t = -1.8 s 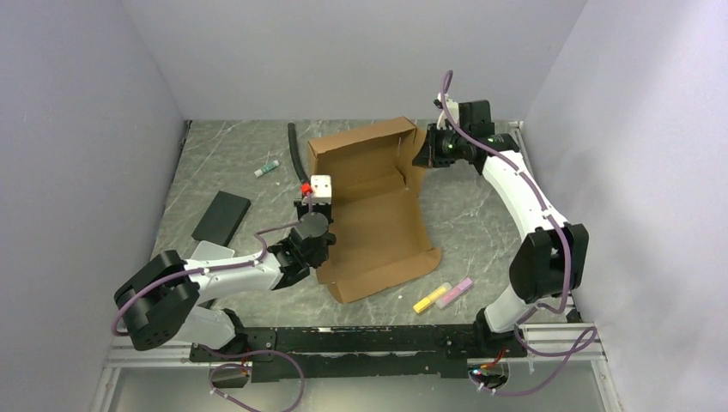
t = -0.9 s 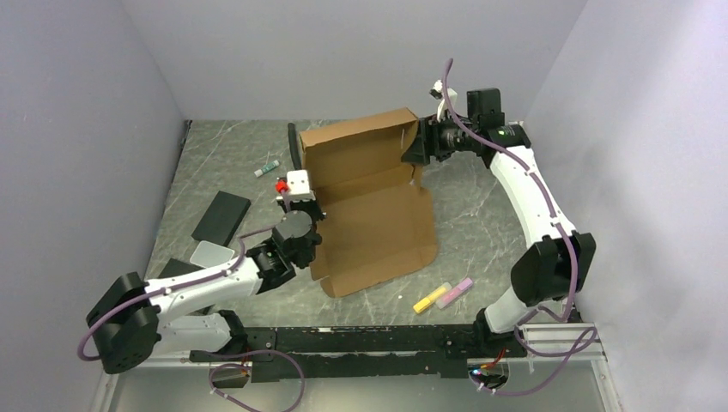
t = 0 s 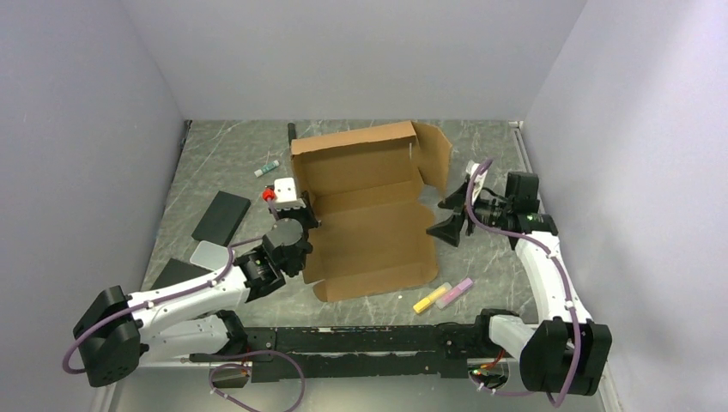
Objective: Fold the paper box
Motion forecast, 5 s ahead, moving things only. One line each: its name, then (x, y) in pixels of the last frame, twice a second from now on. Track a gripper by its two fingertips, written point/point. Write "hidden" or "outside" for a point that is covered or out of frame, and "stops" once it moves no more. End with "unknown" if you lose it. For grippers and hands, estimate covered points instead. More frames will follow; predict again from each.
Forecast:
brown cardboard box: (367, 211) (366, 207) (364, 204) (368, 208) (371, 212) (379, 222) (384, 228) stops
robot's left gripper: (306, 191)/(306, 191) (306, 190)/(306, 190) (301, 198)/(301, 198) (306, 196)/(306, 196) (310, 195)/(310, 195) (319, 200)/(319, 200) (327, 200)/(327, 200) stops
robot's right gripper: (427, 229)/(438, 205) (438, 212)/(439, 211) (438, 212)/(449, 198) (445, 186)/(460, 171) (422, 179)/(422, 179) (427, 187)/(428, 187) (416, 203)/(428, 194) (419, 208)/(432, 189) (418, 212)/(425, 192) (424, 197)/(426, 192) (422, 195)/(432, 182)

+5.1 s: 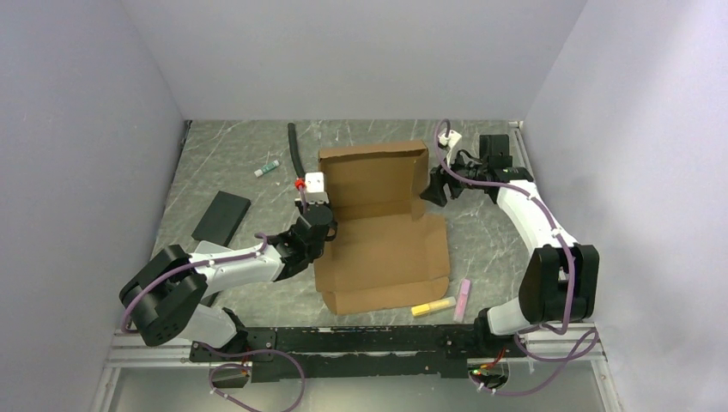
brown cardboard box: (381, 228) (385, 229) (390, 232) (391, 237) (396, 233) (395, 232) (397, 228) (400, 224) (396, 231) (397, 235) (402, 237)
robot's left gripper: (325, 198)/(325, 198) (328, 200)/(328, 200) (334, 208)/(334, 208) (332, 215)/(332, 215) (335, 211)/(335, 211) (333, 213)/(333, 213) (334, 210)/(334, 210) (340, 209)/(340, 209) (334, 215)/(334, 215) (336, 218)/(336, 218) (330, 231)/(343, 223)
robot's right gripper: (421, 195)/(433, 180) (416, 178)/(426, 171) (424, 171)/(425, 171) (418, 180)/(424, 176) (422, 173)/(433, 168) (417, 172)/(433, 164) (420, 166)/(434, 161) (426, 160)/(427, 160) (411, 168)/(432, 157) (423, 175)/(448, 156) (426, 187)/(449, 170)

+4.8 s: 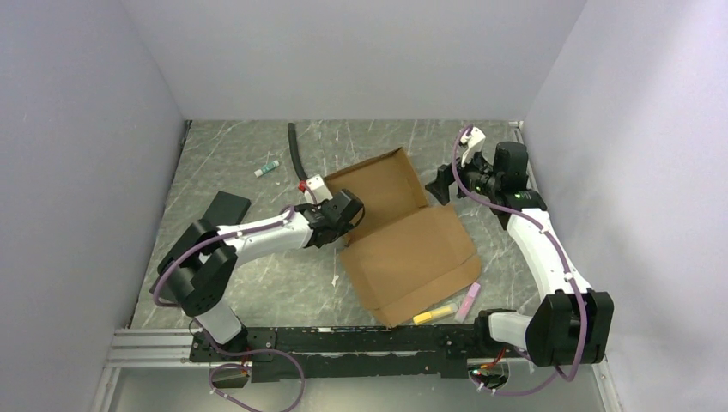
brown cardboard box: (402, 237) (402, 237) (402, 237) (396, 241) (396, 241) (395, 241) (395, 241) (395, 241) (386, 216) (386, 184) (394, 173)
robot's left gripper: (336, 226)/(340, 224) (323, 228)/(344, 215) (317, 217)/(335, 210) (326, 214)/(326, 214) (320, 212)/(333, 208) (320, 206)/(339, 205) (316, 260)/(337, 256) (333, 259)/(343, 254) (344, 233)/(344, 233) (356, 204)/(356, 204) (367, 197)/(367, 197)
robot's right gripper: (426, 185)/(450, 168) (427, 188)/(450, 171) (426, 188)/(448, 172) (429, 189)/(451, 173) (429, 189)/(451, 173) (429, 192)/(450, 175) (429, 196)/(448, 178) (428, 197)/(448, 178) (430, 200)/(447, 178) (445, 195)/(463, 191) (445, 200)/(456, 214)

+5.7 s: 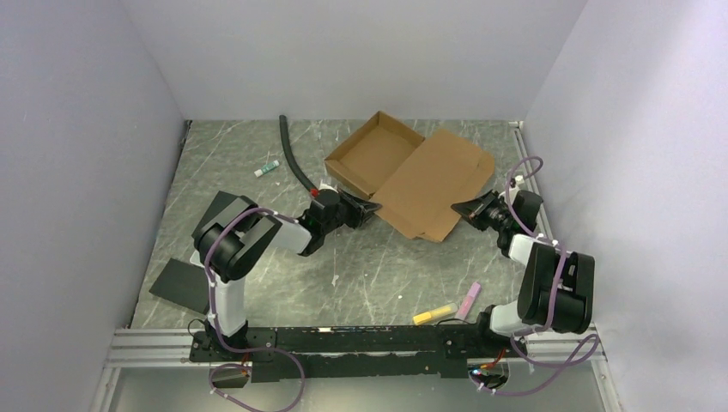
brown cardboard box: (411, 175) (417, 179) (416, 190) (415, 201) (414, 204) (414, 201) (413, 202) (416, 206) (413, 206) (409, 206) (406, 205)
robot's left gripper: (379, 206)/(380, 206) (347, 211)/(360, 202) (301, 201)/(327, 197) (311, 185)/(337, 191) (324, 157)/(348, 169) (346, 152)/(361, 161) (362, 159)/(362, 159) (363, 170)/(363, 170) (359, 175)/(359, 175) (351, 179)/(351, 179) (352, 177)/(352, 177)
robot's right gripper: (454, 205)/(454, 205) (466, 195)/(466, 195) (480, 180)/(480, 180) (475, 163)/(476, 163) (449, 150)/(449, 150) (447, 149)/(447, 149) (439, 152)/(444, 142) (408, 129)/(423, 110) (424, 138)/(447, 126) (466, 180)/(491, 175) (471, 190)/(473, 190)

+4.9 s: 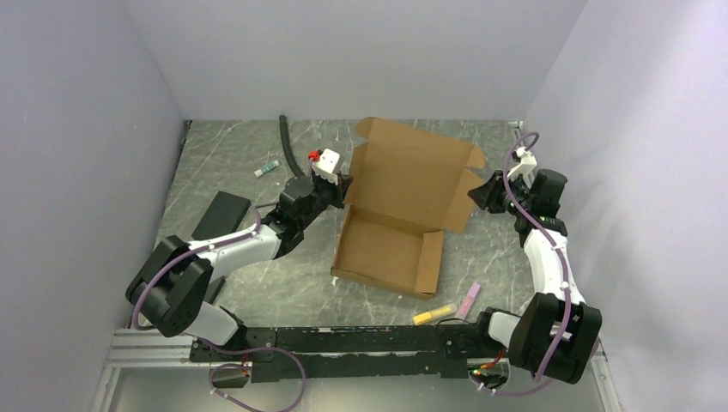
robot's left gripper: (352, 177)/(352, 177) (357, 174)/(357, 174) (362, 176)/(362, 176) (357, 174)/(357, 174) (359, 175)/(359, 175) (358, 176)/(358, 176) (345, 179)/(345, 179) (339, 190)/(339, 190) stops
robot's right gripper: (470, 191)/(475, 191) (462, 168)/(462, 168) (460, 170)/(460, 170) (446, 176)/(449, 176) (441, 212)/(454, 202) (454, 258)/(451, 226) (437, 254)/(440, 224) (431, 228)/(456, 214) (429, 236)/(449, 224) (447, 225)/(448, 225) (432, 230)/(453, 215)

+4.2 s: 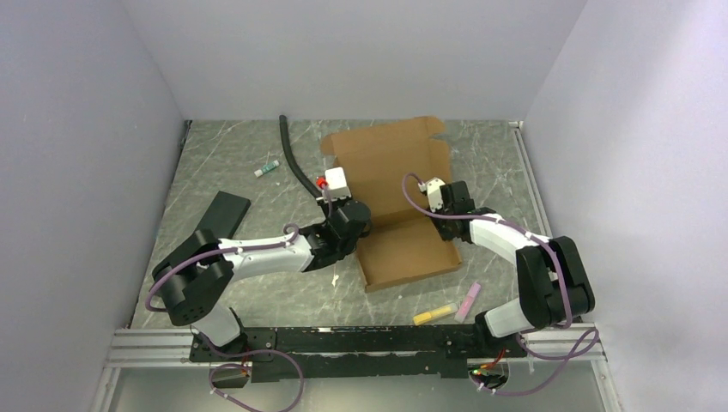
robot's left gripper: (341, 193)/(341, 193) (341, 194)/(341, 194) (342, 189)/(342, 189) (345, 186)/(345, 186) (350, 184)/(350, 184) (352, 184)/(352, 184) (352, 182)/(352, 182) (348, 181)/(348, 181) (354, 180)/(354, 180) (355, 180)/(355, 180) (351, 183)/(368, 190)
robot's right gripper: (443, 230)/(446, 229) (440, 232)/(450, 226) (439, 223)/(463, 203) (480, 167)/(499, 163) (450, 166)/(461, 159) (439, 172)/(448, 162) (431, 172)/(436, 164) (433, 175)/(434, 172) (430, 182)/(431, 176) (431, 181)/(431, 181) (432, 186)/(432, 186)

